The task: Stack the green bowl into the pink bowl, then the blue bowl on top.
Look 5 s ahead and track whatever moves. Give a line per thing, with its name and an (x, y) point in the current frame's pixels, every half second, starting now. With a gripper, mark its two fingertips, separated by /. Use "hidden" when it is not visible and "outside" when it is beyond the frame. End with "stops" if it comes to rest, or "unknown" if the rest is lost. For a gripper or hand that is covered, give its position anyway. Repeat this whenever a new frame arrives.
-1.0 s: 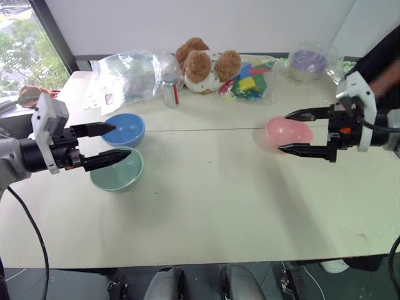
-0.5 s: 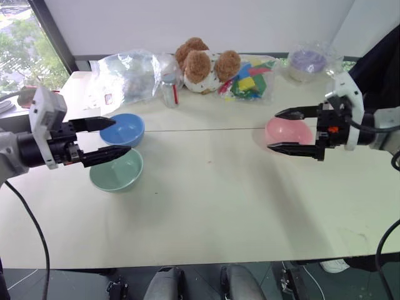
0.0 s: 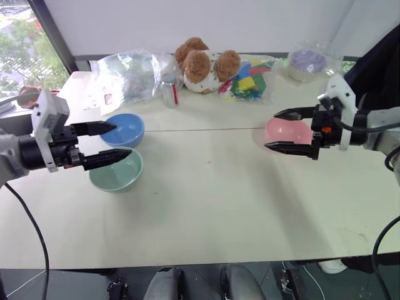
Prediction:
pink bowl: (288, 134) (288, 134) (286, 131) (244, 140) (215, 153) (215, 157) stops
green bowl: (116, 169) (116, 169) (116, 169) (116, 169) (116, 169) (116, 169) (115, 168) (111, 164) (172, 145) (213, 148) (219, 156)
left gripper: (117, 126)/(132, 151) (118, 130)/(132, 156) (120, 137)/(136, 163) (118, 132)/(134, 158) (116, 135)/(131, 161) (100, 155)/(113, 183) (100, 171)/(110, 193) (113, 177)/(121, 186) (162, 154)/(174, 167) (204, 152)/(206, 168) (224, 147)/(212, 172)
right gripper: (273, 116)/(264, 145) (275, 118)/(262, 142) (269, 137)/(261, 150) (241, 150)/(234, 162) (221, 157)/(216, 171) (228, 122)/(226, 149) (249, 107)/(248, 139) (262, 117)/(260, 148) (271, 118)/(266, 150) (283, 120)/(274, 151) (287, 121)/(277, 152)

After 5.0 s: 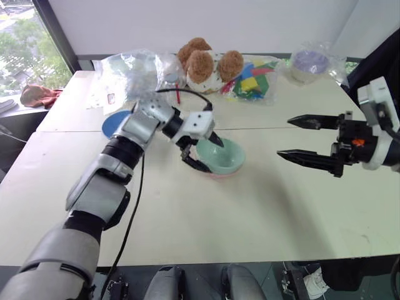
blue bowl: (124, 128) (124, 128) (124, 128) (123, 128) (123, 128) (121, 129) (127, 127) (124, 128) (178, 107) (224, 129) (218, 151)
left gripper: (224, 147)/(212, 172) (150, 124)/(150, 150) (128, 134)/(134, 156) (152, 140)/(154, 147) (213, 134)/(211, 141) (161, 112)/(159, 132) (120, 131)/(124, 152) (127, 138)/(130, 147) (171, 115)/(181, 127) (209, 133)/(215, 151) (218, 149)/(200, 174)
right gripper: (287, 121)/(277, 152) (276, 117)/(269, 149) (275, 115)/(268, 147) (281, 113)/(273, 145) (287, 113)/(277, 145) (289, 118)/(277, 149) (280, 119)/(271, 150) (283, 118)/(273, 150) (286, 117)/(276, 148) (297, 119)/(283, 152) (301, 122)/(286, 154)

